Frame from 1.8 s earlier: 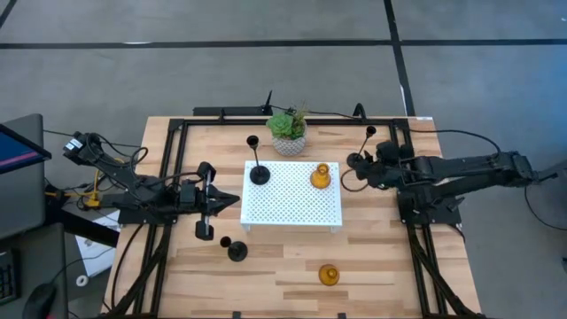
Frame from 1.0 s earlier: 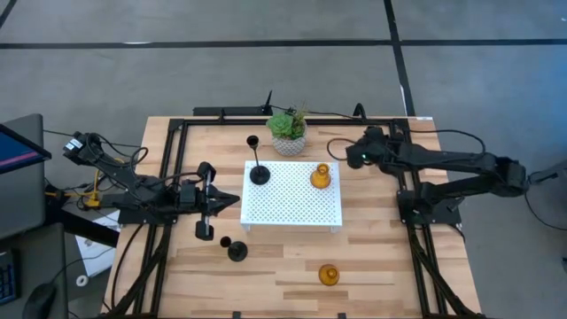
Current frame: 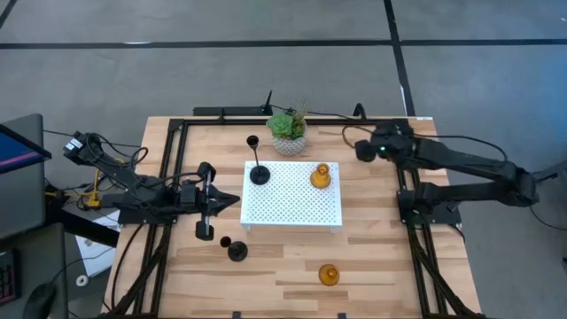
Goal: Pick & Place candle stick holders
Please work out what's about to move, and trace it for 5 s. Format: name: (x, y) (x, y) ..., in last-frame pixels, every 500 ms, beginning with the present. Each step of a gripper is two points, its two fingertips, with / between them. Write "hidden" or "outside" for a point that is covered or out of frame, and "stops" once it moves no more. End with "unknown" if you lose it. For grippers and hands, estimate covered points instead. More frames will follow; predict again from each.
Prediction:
tall black candlestick holder: (369, 139) (356, 129) (335, 135) (313, 156) (304, 159) (295, 161) (290, 163) (288, 163) stops
right gripper: (367, 139)/(365, 143) (353, 128)/(352, 131) (332, 132)/(332, 134) (309, 148)/(309, 151) (299, 150)/(299, 153) (289, 152)/(289, 155) (283, 153)/(283, 157) (280, 155)/(280, 159) stops

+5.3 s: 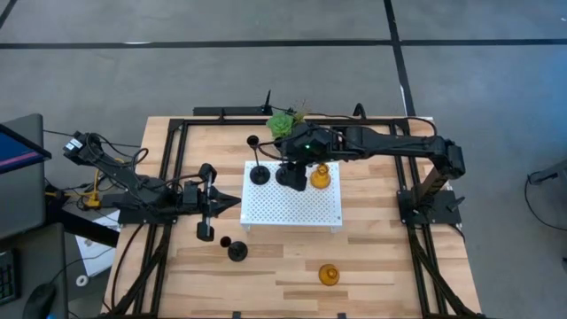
short black candlestick holder: (234, 249) (234, 249) (234, 249) (234, 249) (234, 249) (234, 249) (234, 249) (235, 249) (241, 232) (248, 210) (257, 191)
left gripper: (241, 198)/(241, 201) (239, 197)/(239, 199) (228, 214)/(228, 217) (203, 237)/(203, 239) (212, 243)/(212, 246) (224, 242)/(222, 247) (232, 243)/(230, 248) (236, 247)/(235, 250) (243, 231)/(242, 234) (251, 209)/(250, 212) (260, 191)/(260, 194)
right gripper: (280, 151)/(281, 166) (295, 151)/(295, 164) (311, 150)/(311, 158) (313, 149)/(313, 152) (319, 150)/(319, 152) (322, 151)/(322, 153) stops

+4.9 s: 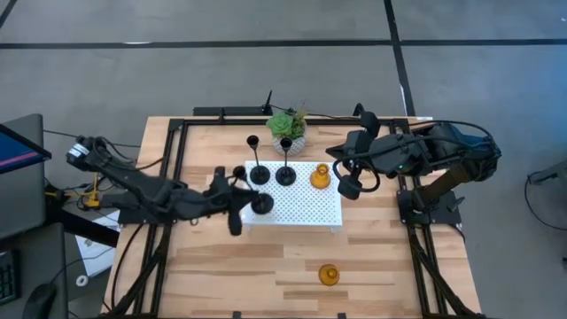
short black candlestick holder: (254, 192) (269, 187) stops
left gripper: (257, 192)/(257, 195) (271, 186)/(272, 190) (271, 187)/(272, 191) (272, 188)/(273, 192) (272, 188)/(273, 193) (269, 184)/(274, 196) (259, 185)/(263, 195) (251, 192)/(253, 199) (247, 203)/(247, 206) stops
right gripper: (325, 150)/(325, 152) (327, 150)/(327, 152) (327, 150)/(327, 153) (328, 150)/(328, 153) (328, 151)/(328, 153) (328, 151)/(328, 153) (333, 156)/(333, 158) (338, 172)/(338, 175) (346, 213)/(346, 217) (351, 252)/(351, 261) (342, 264)/(344, 278)

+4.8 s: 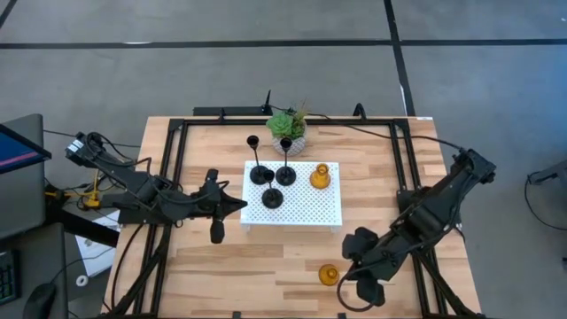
amber glass candle holder: (329, 275) (329, 275) (328, 274) (327, 270) (327, 267) (326, 267) (326, 268) (326, 269) (326, 270) hidden (302, 206)
right gripper: (347, 264)/(347, 278) (334, 264)/(338, 278) (325, 263)/(332, 278) (323, 261)/(332, 276) (323, 260)/(332, 273) (323, 261)/(332, 273) (323, 263)/(330, 272) (323, 264)/(330, 273) (323, 265)/(329, 273) (313, 237)/(318, 245) (303, 205)/(308, 214)

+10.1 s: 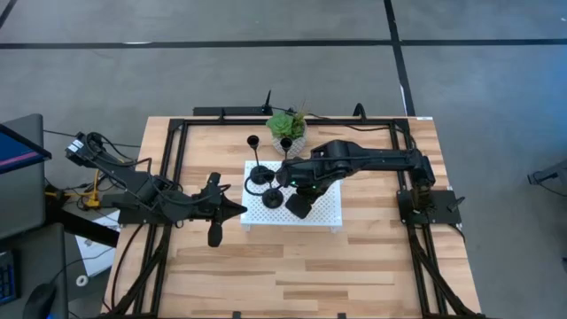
left gripper: (247, 208)/(247, 211) (252, 212)/(252, 214) (269, 226)/(269, 228) (278, 222)/(278, 224) (294, 211)/(294, 213) (297, 208)/(297, 211) (291, 213)/(292, 214) (274, 216)/(274, 218) (256, 219)/(256, 222) (248, 202)/(247, 204) (218, 192)/(218, 194)
right gripper: (296, 189)/(305, 202) (310, 183)/(317, 195) (328, 184)/(330, 189) (337, 190)/(337, 193) (353, 183)/(353, 185) (363, 177)/(363, 180) (364, 179)/(364, 182) (365, 183)/(365, 186) (366, 187)/(366, 190) (383, 175)/(383, 178) (389, 171)/(389, 173)

